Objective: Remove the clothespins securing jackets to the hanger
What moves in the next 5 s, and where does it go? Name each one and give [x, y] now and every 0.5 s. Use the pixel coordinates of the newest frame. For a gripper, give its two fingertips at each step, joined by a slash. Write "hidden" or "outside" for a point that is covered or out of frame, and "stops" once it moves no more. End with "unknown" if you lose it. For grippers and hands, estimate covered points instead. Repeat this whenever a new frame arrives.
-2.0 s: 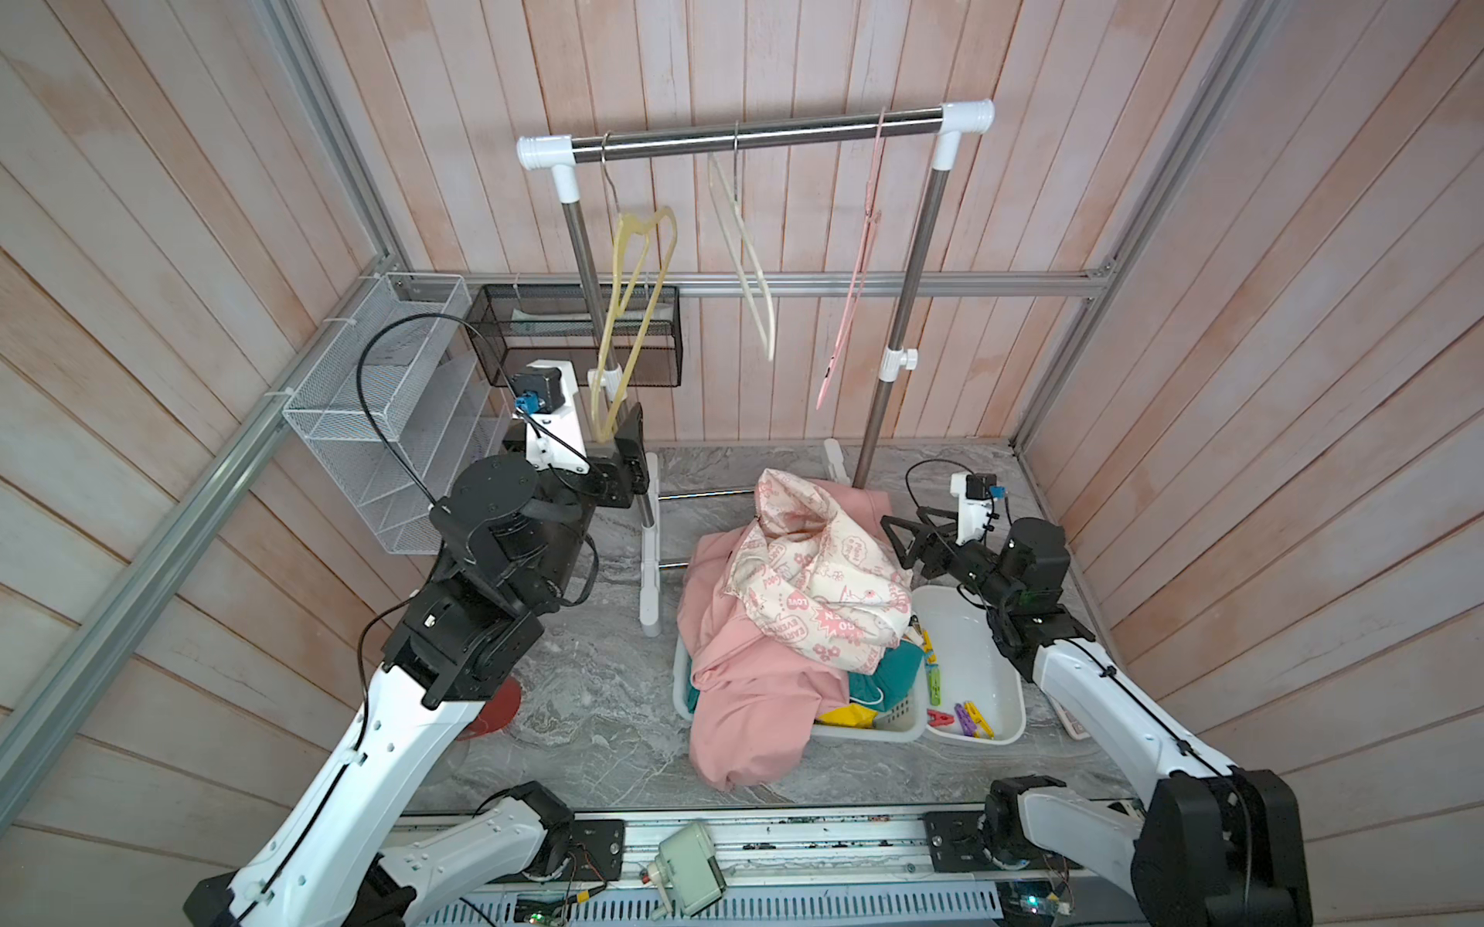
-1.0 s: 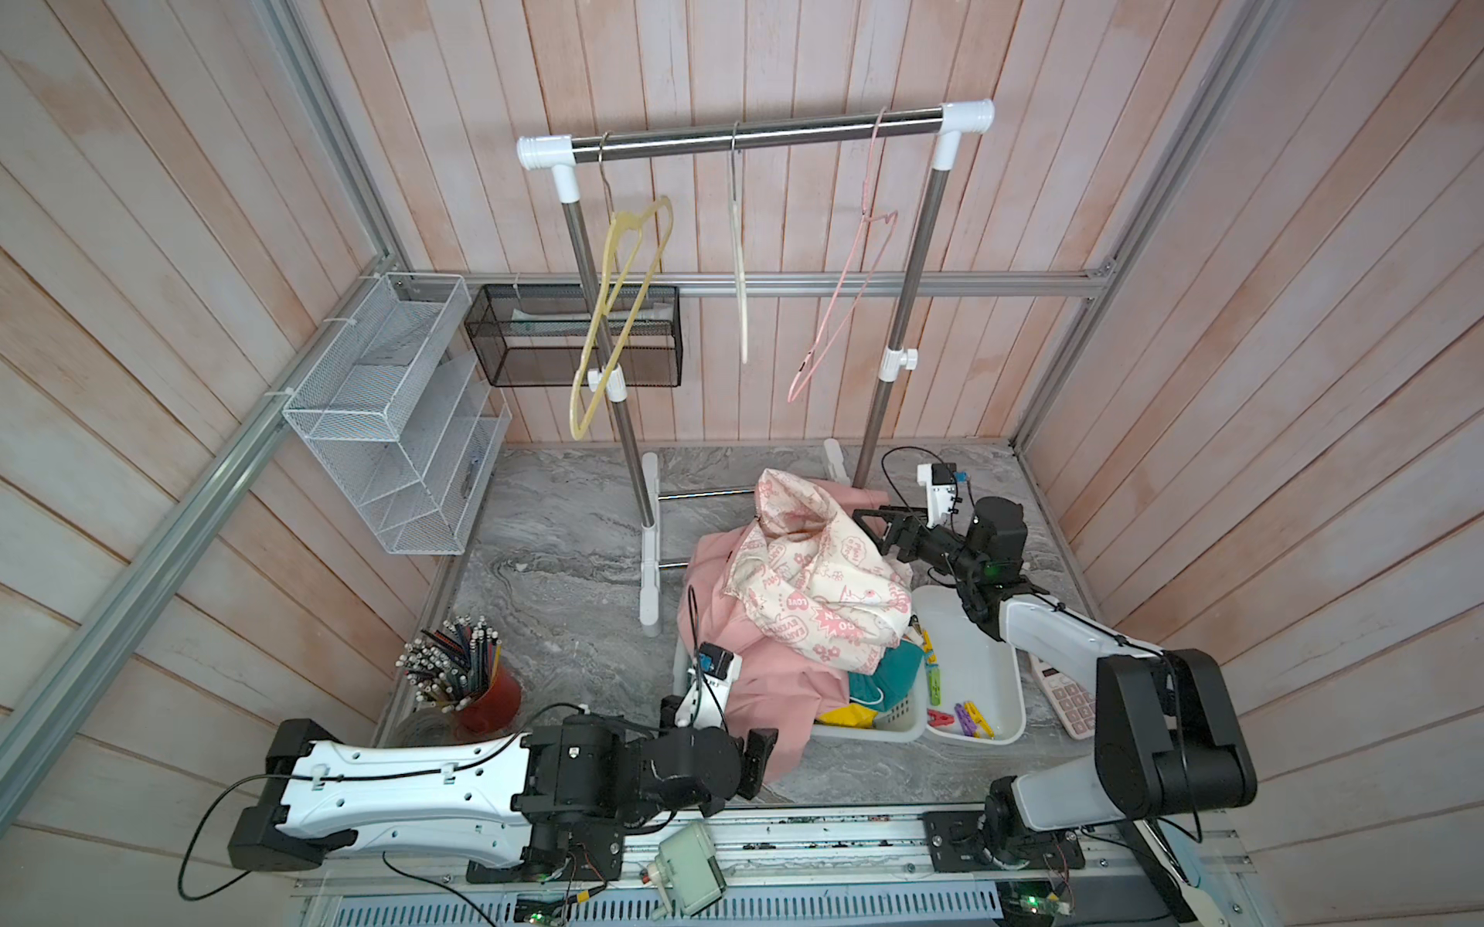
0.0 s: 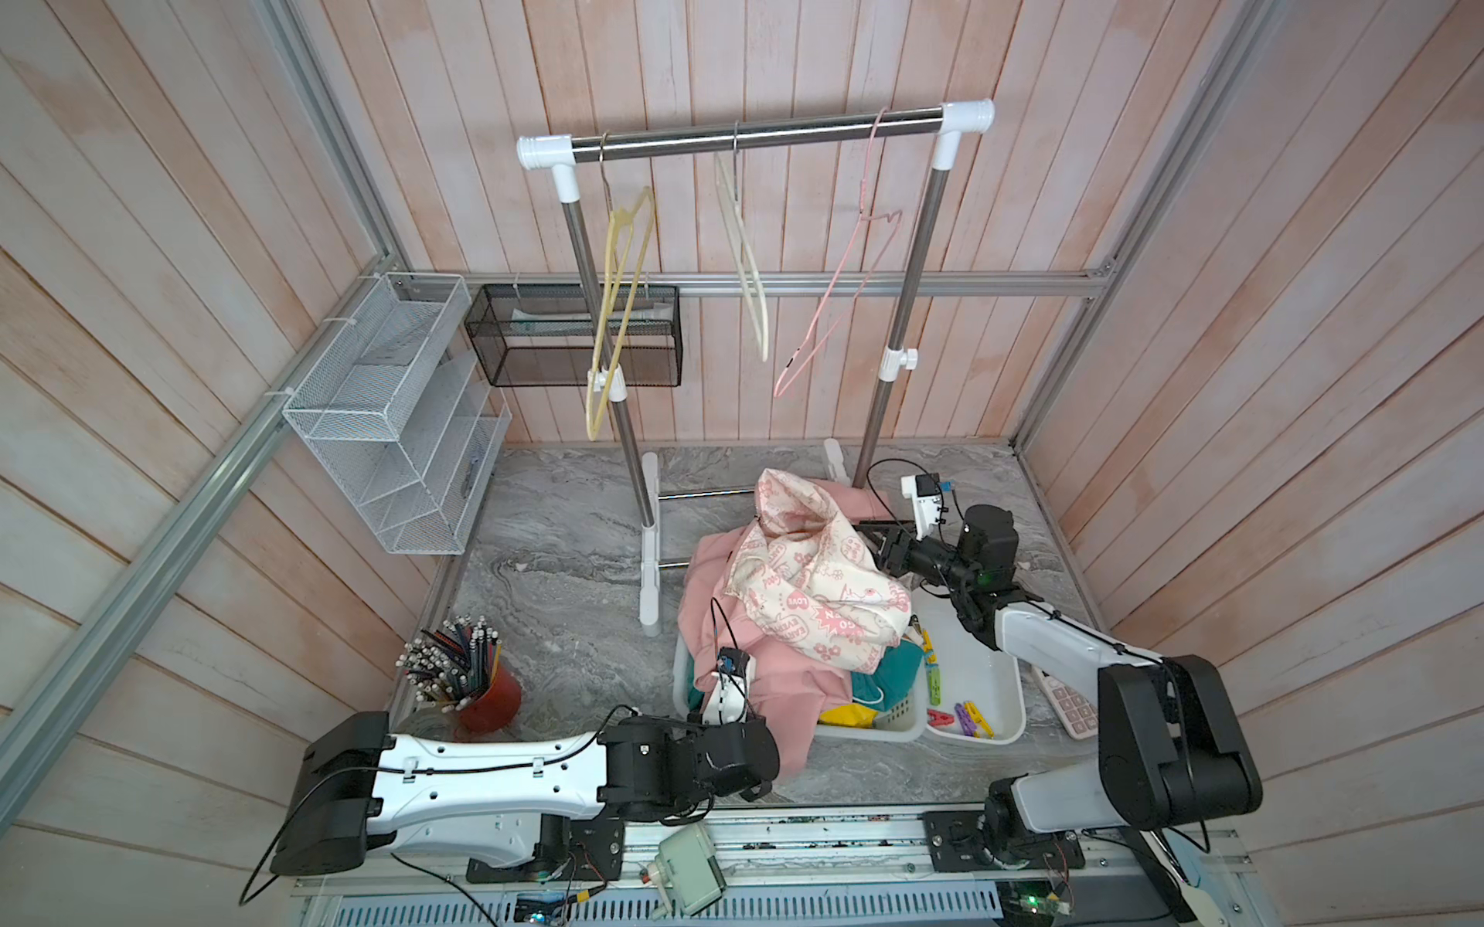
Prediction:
pink jacket: [765, 640] [766, 634] [773, 624] [777, 613] [777, 610] stops
robot's left gripper: [752, 720]/[763, 722] [741, 681]/[742, 681] [737, 609]/[738, 609] [758, 607]/[759, 607] [731, 634]/[760, 636] [703, 601]/[757, 602] [724, 572]/[780, 578] [740, 613]/[763, 618] [745, 625]/[762, 631] stops
robot's right gripper: [846, 530]/[858, 526] [844, 539]/[844, 539] [823, 564]/[824, 564] [806, 604]/[807, 604] [808, 616]/[809, 616] [808, 613]/[809, 613] [820, 618]/[820, 618] [844, 607]/[852, 605] [920, 536]/[945, 544] [891, 521]/[908, 534] [864, 513]/[868, 515]

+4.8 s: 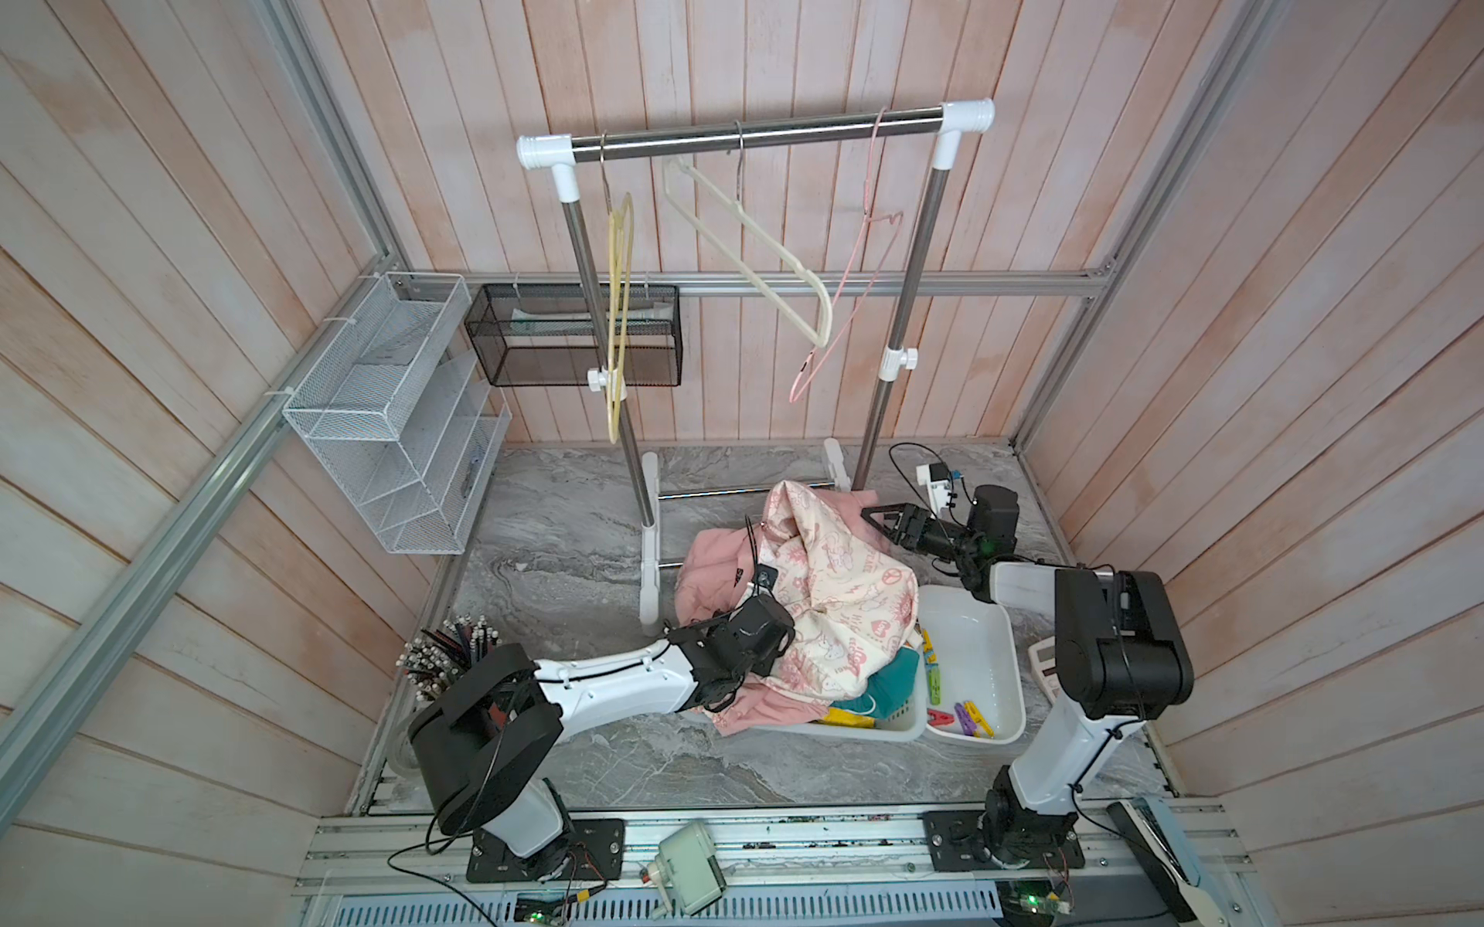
cream floral jacket: [835, 596] [835, 598] [828, 616] [819, 637] [811, 656] [805, 661] [803, 666] [815, 664] stops
yellow hanger: [619, 306] [627, 306] [630, 305] [631, 304] [634, 303] stops
white laundry basket: [800, 663] [800, 663] [797, 658] [794, 652] [791, 646] [791, 645] [791, 643] [791, 642] stops
robot's left gripper: [748, 625]/[764, 632] [746, 622]/[762, 628] [743, 619]/[759, 625] [701, 613]/[742, 616] [730, 540]/[778, 545] [747, 577]/[781, 583] [745, 600]/[777, 602] [747, 601]/[779, 601] [744, 603]/[776, 602] [720, 606]/[764, 603] [678, 581]/[736, 583]
robot's right gripper: [862, 512]/[873, 519] [861, 515]/[861, 515] [804, 630]/[804, 630] [784, 667]/[785, 667] [778, 660]/[778, 660] [781, 661]/[781, 661] [795, 665]/[810, 654] [841, 591]/[864, 583] [814, 602]/[827, 598] [799, 604]/[815, 598] [834, 571]/[871, 558]

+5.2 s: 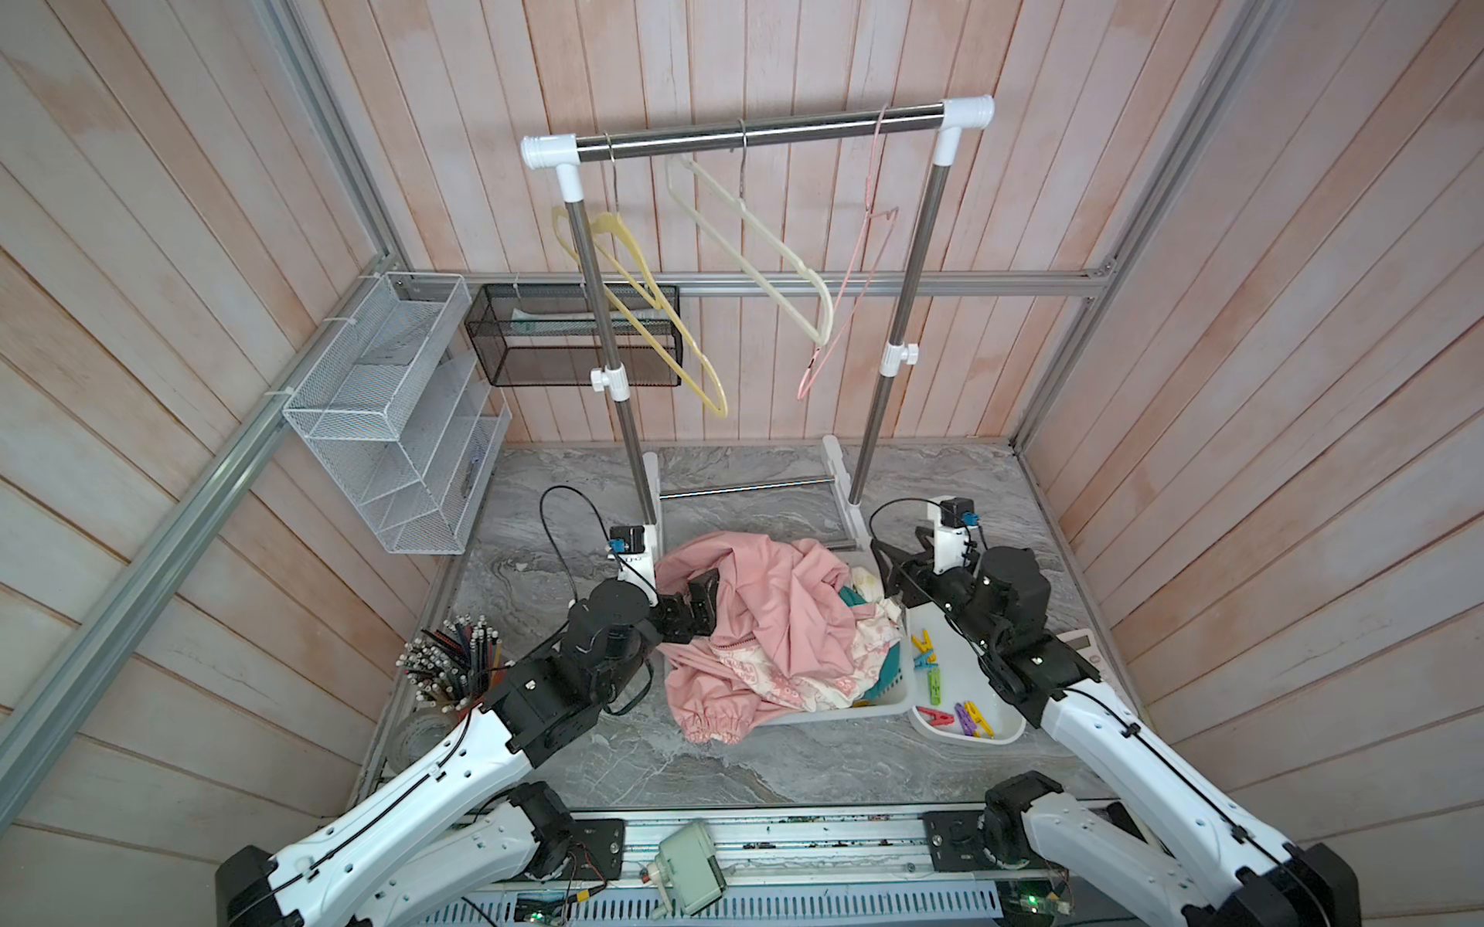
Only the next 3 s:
robot's left gripper: [655, 572]/[715, 574] [560, 582]/[624, 570] [550, 567]/[613, 553] [544, 573]/[604, 561] [531, 568]/[582, 558] [541, 564]/[596, 559] [542, 563]/[598, 559]
robot's right gripper: [874, 542]/[916, 531] [952, 550]/[999, 553] [944, 558]/[990, 560] stops

